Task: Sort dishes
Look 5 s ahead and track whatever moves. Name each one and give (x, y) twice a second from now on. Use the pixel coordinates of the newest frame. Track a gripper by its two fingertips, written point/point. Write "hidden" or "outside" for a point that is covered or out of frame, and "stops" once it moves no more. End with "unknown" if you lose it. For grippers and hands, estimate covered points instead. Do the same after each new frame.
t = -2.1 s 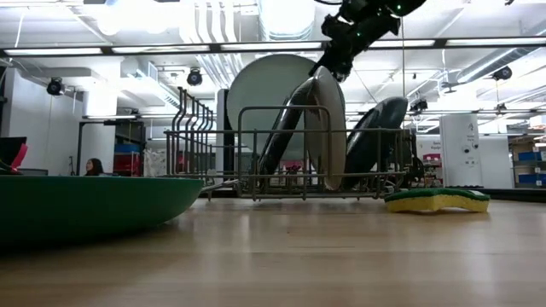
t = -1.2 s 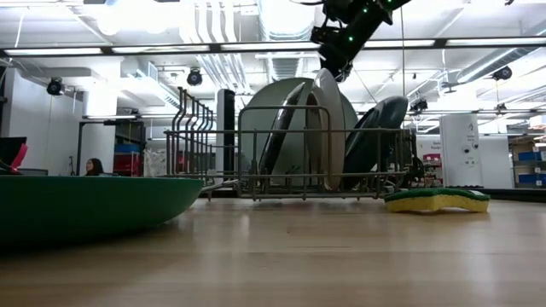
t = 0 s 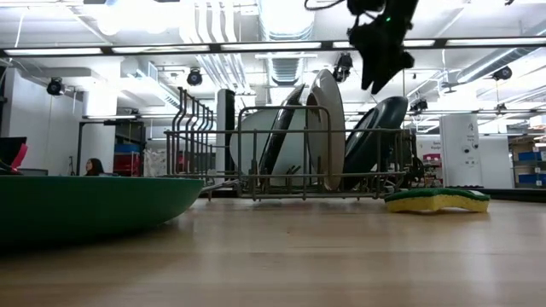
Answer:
dark teal dish: (374, 142) (374, 142) (369, 141) (361, 137) (356, 136) stops
robot's left gripper: outside outside outside outside outside outside outside outside outside outside (14, 83)/outside
robot's right gripper: (363, 91)/(372, 95) (409, 92)/(420, 94) (384, 103)/(388, 104) (365, 86)/(366, 86) (364, 78)/(365, 78) (410, 77)/(411, 78) (400, 54)/(401, 57) (289, 107)/(291, 111) (201, 154)/(232, 177) (167, 195)/(211, 217) (186, 208)/(201, 214)

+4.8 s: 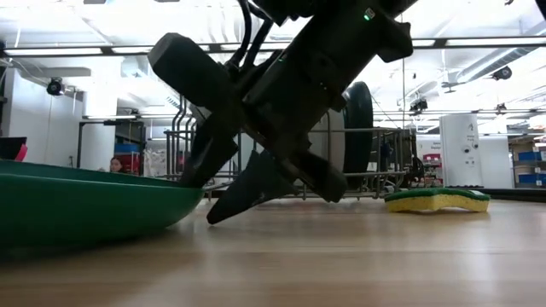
large green plate: (51, 203) (67, 215) (175, 20) (288, 1) (273, 10) (255, 44) (247, 81) (246, 97) (244, 112) (237, 116) (229, 117)
robot's left gripper: (1, 156)/outside outside outside outside outside outside outside outside outside outside outside
robot's right gripper: (175, 205)/(207, 220) (196, 202)/(197, 202) (233, 79)/(233, 80) outside outside outside (242, 11)/(242, 11) (238, 43)/(238, 43) (240, 53)/(240, 53) (245, 61)/(243, 57) (247, 63)/(243, 56)

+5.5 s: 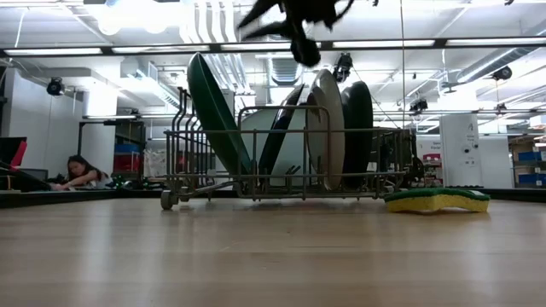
robot's left gripper: outside outside outside outside outside (190, 2)/outside (139, 16)/(130, 14) (126, 51)/(117, 49) (128, 89)/(132, 89) (90, 106)/(101, 107) (96, 114)/(104, 113)
robot's right gripper: (242, 43)/(238, 35) outside outside outside outside outside outside outside (457, 15)/(457, 15) (440, 43)/(440, 43) (440, 43)/(440, 43)

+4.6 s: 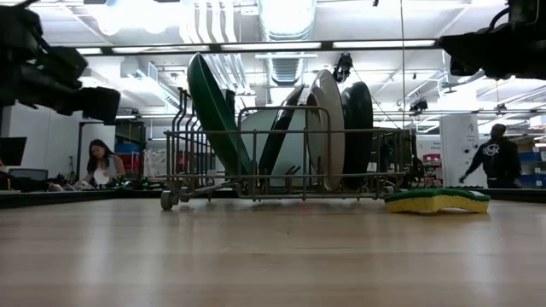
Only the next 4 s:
robot's left gripper: (99, 105)/(109, 106) (106, 113)/(113, 111) (101, 104)/(111, 100) (116, 105)/(125, 102) (119, 111)/(128, 108) (121, 116)/(130, 113) (122, 119)/(131, 117) (123, 122)/(132, 120) (123, 124)/(132, 123)

